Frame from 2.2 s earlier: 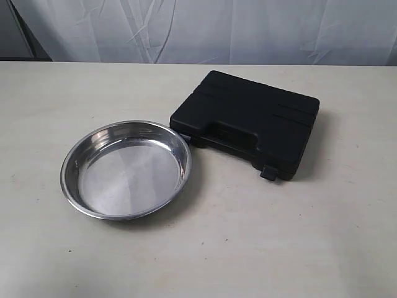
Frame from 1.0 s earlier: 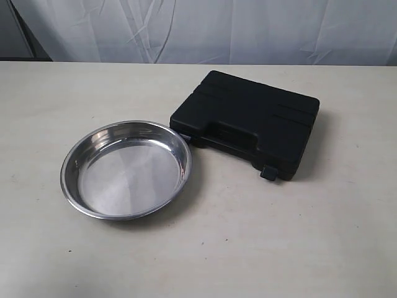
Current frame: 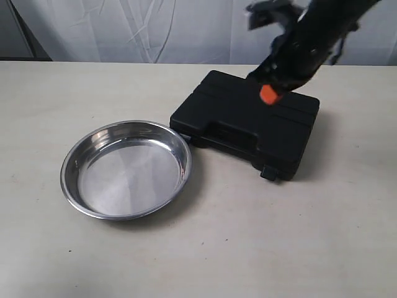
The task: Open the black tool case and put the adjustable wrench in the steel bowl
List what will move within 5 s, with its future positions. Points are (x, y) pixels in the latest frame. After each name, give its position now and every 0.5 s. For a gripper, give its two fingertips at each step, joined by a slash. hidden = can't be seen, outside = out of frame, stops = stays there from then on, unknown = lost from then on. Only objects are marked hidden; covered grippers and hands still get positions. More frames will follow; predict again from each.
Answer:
black tool case: (246, 124) (246, 124) (246, 124) (248, 124) (251, 126) (258, 135) (269, 128) (290, 114) (307, 105) (310, 106) (311, 114)
adjustable wrench with black handle: hidden hidden hidden hidden hidden hidden hidden (270, 145) (278, 137) stops
robot's right gripper: (265, 97)/(266, 97) (228, 148)/(239, 137) (227, 160)/(238, 150) (230, 157)/(239, 149) (232, 156)/(239, 150) (231, 142)/(238, 137) (253, 98)/(260, 92) (307, 43)/(315, 37) (347, 28)/(355, 24) (354, 26)/(363, 21) (365, 18)/(395, 0)

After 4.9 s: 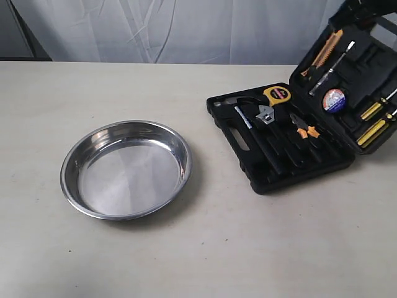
black tool case: (311, 111) (307, 123) (305, 128) stops
adjustable wrench with black handle: (280, 136) (280, 136) (280, 136) (280, 136) (280, 136) (280, 136) (281, 128) (281, 116) (219, 119) (153, 142) (141, 171)
robot's right gripper: (361, 21)/(392, 1) (300, 49)/(300, 49) (271, 140)/(271, 140) (324, 83)/(324, 83) (265, 118)/(283, 115) (268, 134)/(286, 130) (269, 132)/(280, 129) (269, 119)/(280, 117) (224, 111)/(235, 109) (115, 141)/(127, 137) (124, 170)/(135, 167)

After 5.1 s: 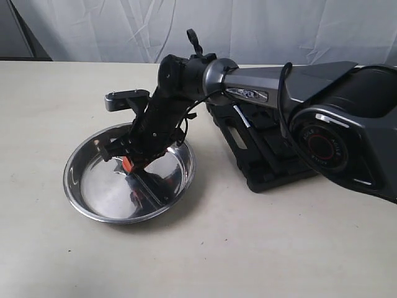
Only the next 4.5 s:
robot's right gripper: (124, 170)/(136, 167) (120, 166)/(137, 160) (174, 98)/(174, 98) (222, 121)/(223, 121) (297, 57)/(297, 57) outside outside stops

